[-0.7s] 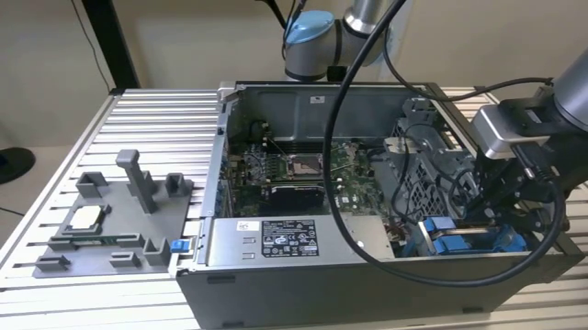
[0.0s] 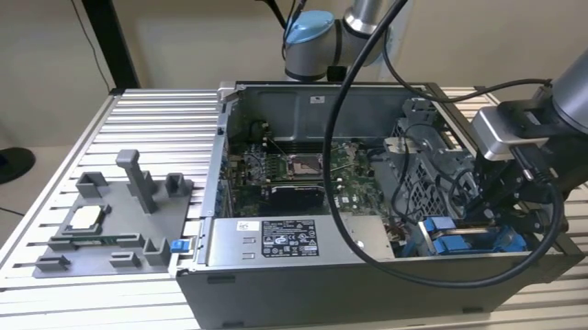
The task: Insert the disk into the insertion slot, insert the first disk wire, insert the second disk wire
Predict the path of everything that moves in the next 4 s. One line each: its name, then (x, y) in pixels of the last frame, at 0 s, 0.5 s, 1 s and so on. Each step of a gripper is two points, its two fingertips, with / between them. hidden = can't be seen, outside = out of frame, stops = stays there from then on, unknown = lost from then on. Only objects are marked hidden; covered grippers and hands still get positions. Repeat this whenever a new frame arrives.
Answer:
gripper: (476, 212)/(476, 212) (476, 212)/(476, 212) (475, 213)/(475, 213) (474, 216)/(474, 216) (470, 203)/(483, 229) (467, 181)/(498, 240) (475, 169)/(508, 229) (483, 156)/(519, 218) (487, 150)/(525, 211)

